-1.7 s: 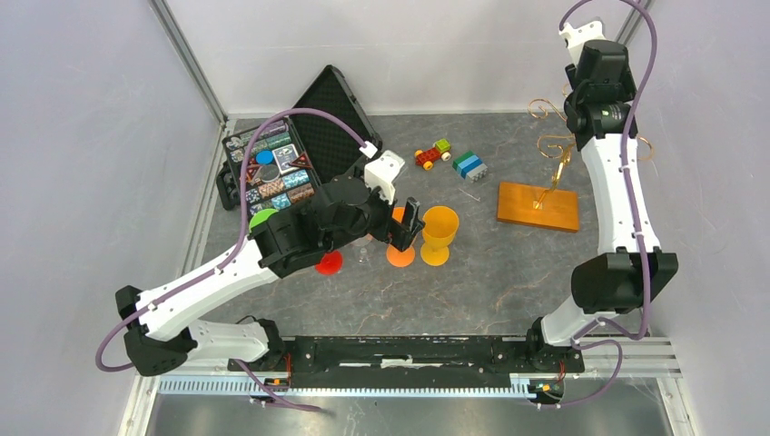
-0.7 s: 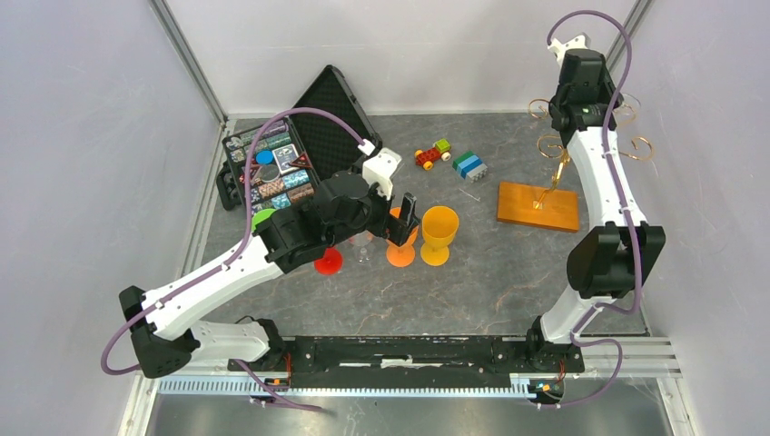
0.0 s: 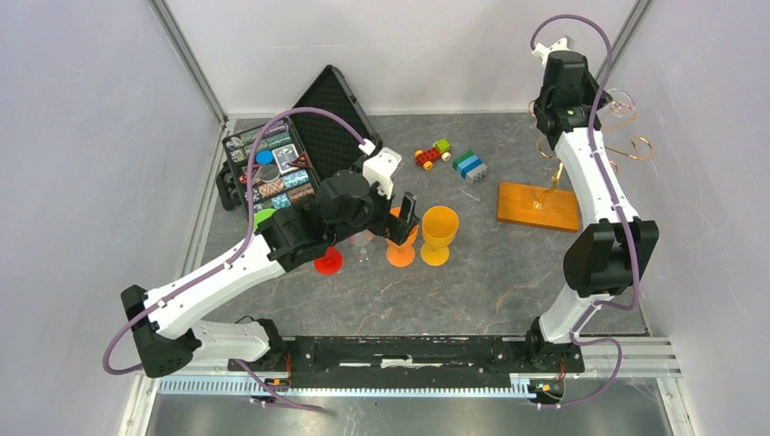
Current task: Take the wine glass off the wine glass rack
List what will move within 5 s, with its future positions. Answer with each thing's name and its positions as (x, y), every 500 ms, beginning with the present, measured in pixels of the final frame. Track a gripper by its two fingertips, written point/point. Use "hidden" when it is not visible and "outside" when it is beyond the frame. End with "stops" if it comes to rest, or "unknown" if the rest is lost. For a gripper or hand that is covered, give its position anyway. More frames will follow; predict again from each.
clear tall wine glass: (594, 122) (606, 122) (614, 123) (606, 121) (600, 119) (601, 120) (603, 120) (596, 114) (591, 105) (591, 91) (575, 80)
robot's left gripper: (384, 198)/(417, 218) (382, 199)/(414, 219) (360, 192)/(396, 208) (356, 192)/(393, 207) stops
robot's right gripper: (609, 97)/(610, 97) (620, 98)/(620, 98) (639, 98)/(639, 98) (628, 94)/(628, 94) (623, 93)/(623, 93) (629, 94)/(629, 94) (621, 96)/(621, 96) (614, 96)/(614, 96) (604, 81)/(604, 81) (604, 59)/(604, 59) (593, 47)/(593, 47)

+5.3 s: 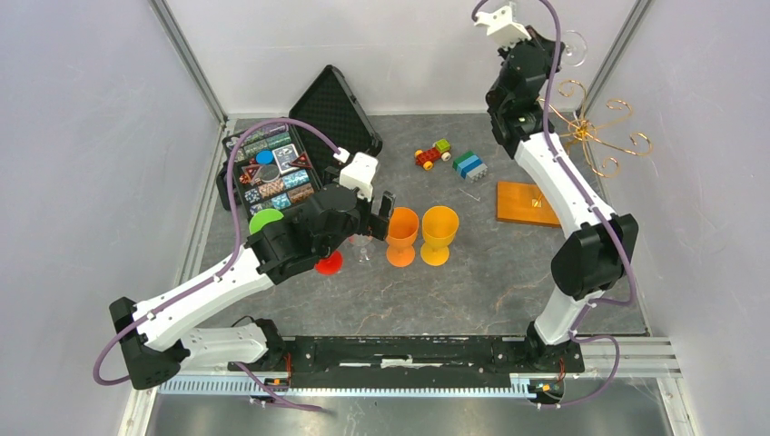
clear tall wine glass: (545, 73) (479, 81) (462, 132) (446, 184) (430, 221) (419, 224) (418, 224) (403, 163) (399, 146) (396, 133) (396, 127)
robot's left gripper: (354, 193)/(391, 209) (353, 192)/(389, 206) (348, 187)/(380, 192) (389, 153)/(415, 170) (432, 188)/(446, 199) (448, 202)/(452, 206) (454, 205)/(454, 205) (414, 126)/(415, 126) (384, 91)/(385, 91) stops
robot's right gripper: (561, 41)/(561, 41) (506, 54)/(506, 54) (518, 106)/(518, 106) (495, 155)/(495, 155) (470, 183)/(470, 183) (459, 182)/(459, 182) (451, 186)/(465, 169) (442, 197)/(466, 167) (440, 189)/(462, 161) (425, 169)/(440, 154) (436, 151)/(436, 151)

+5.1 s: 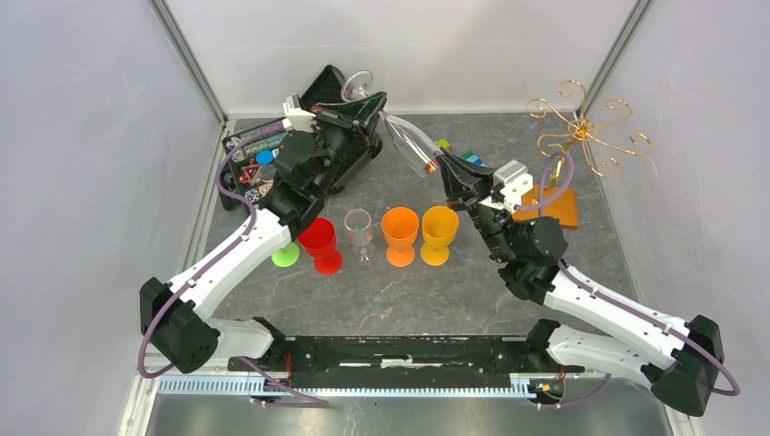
clear tall wine glass: (396, 126) (402, 124) (411, 122) (448, 153) (471, 194) (479, 227) (483, 230) (485, 225) (487, 222) (487, 226) (488, 236)
robot's left gripper: (384, 95)/(384, 94) (385, 96)/(385, 96) (394, 114)/(394, 92) (369, 133)/(383, 119) (337, 168)/(369, 167) (301, 188)/(336, 190) (305, 190)/(341, 194) (303, 189)/(339, 195) stops
robot's right gripper: (436, 149)/(436, 149) (430, 143)/(432, 142) (442, 134)/(443, 134) (476, 146)/(478, 145) (495, 198)/(497, 197) (490, 239)/(491, 238) (491, 232)/(494, 229) (491, 229)/(503, 220) (504, 213)/(504, 213) (502, 225)/(502, 225) (506, 238)/(509, 237)

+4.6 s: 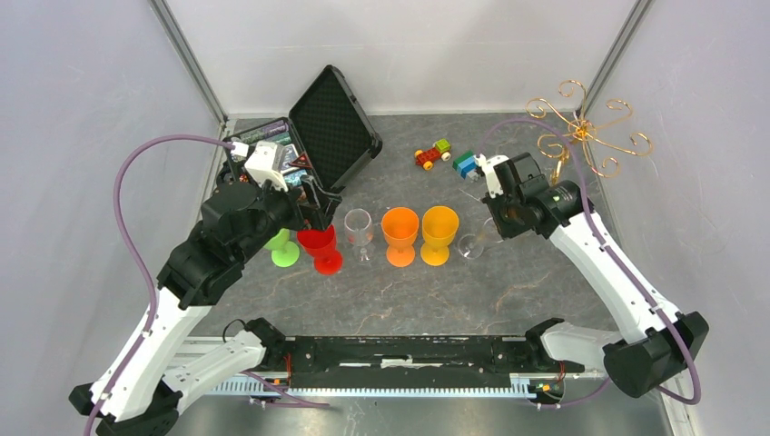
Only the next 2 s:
robot's left gripper: (303, 190)/(339, 196) (300, 193)/(335, 200) (299, 193)/(334, 200) (272, 194)/(310, 197) (199, 215)/(237, 206)
robot's right gripper: (502, 229)/(502, 229) (506, 235)/(511, 233) (496, 222)/(511, 216) (512, 202)/(537, 194) (582, 191)/(626, 190)

